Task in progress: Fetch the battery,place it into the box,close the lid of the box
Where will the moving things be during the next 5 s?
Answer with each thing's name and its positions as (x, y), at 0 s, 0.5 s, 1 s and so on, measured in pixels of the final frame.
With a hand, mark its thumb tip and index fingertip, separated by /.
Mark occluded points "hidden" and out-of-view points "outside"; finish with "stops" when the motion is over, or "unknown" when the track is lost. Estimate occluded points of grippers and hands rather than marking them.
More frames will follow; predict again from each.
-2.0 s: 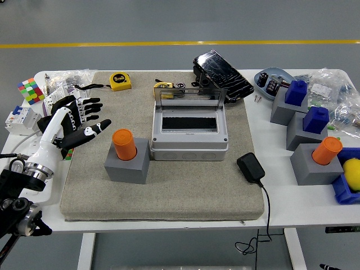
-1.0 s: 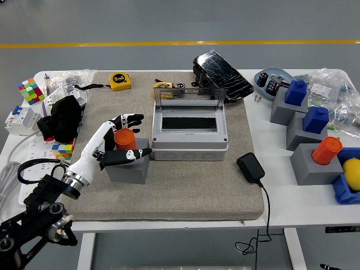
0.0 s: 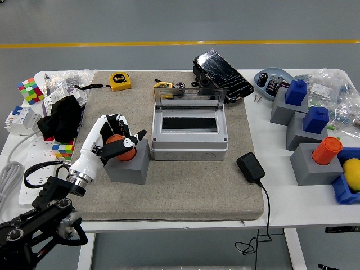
orange cylindrical battery: (121, 148) (134, 134) (169, 120) (188, 119) (189, 122) (185, 125) (182, 124) (184, 124) (184, 124) (199, 124) (194, 122)
left robot hand: (146, 132)/(129, 135) (165, 123)/(146, 121) (205, 126)/(188, 110) (221, 131)/(212, 106) (223, 132)/(217, 109) (226, 126)/(218, 104) (217, 113)/(209, 90) (177, 120)/(168, 100) (179, 136)/(170, 116) (210, 139)/(202, 119) (246, 128)/(238, 109)

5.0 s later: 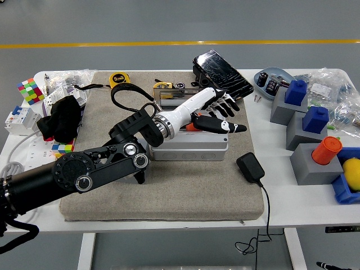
transparent hinged box lid: (190, 98) (190, 98) (191, 102) (190, 108) (191, 117) (191, 124) stops
left robot hand: (246, 128)/(238, 109) (221, 91)/(212, 68) (212, 104)/(202, 80) (215, 119)/(207, 92) (219, 127)/(213, 102) (200, 114)/(193, 92) (149, 68)/(141, 51) (80, 45)/(71, 36) (57, 48)/(49, 42) (63, 52)/(54, 45) (79, 73)/(71, 65)

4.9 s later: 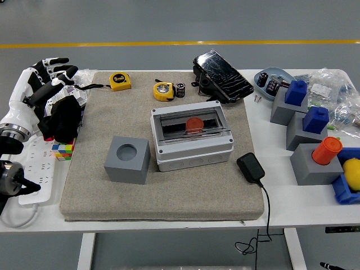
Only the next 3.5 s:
left robot hand: (77, 68)/(69, 60) (88, 94)/(80, 86) (84, 107)/(75, 101) (84, 113)/(75, 107) (84, 113)/(75, 107) (85, 112)/(76, 105) (87, 112)/(78, 105) (89, 110)/(80, 103)

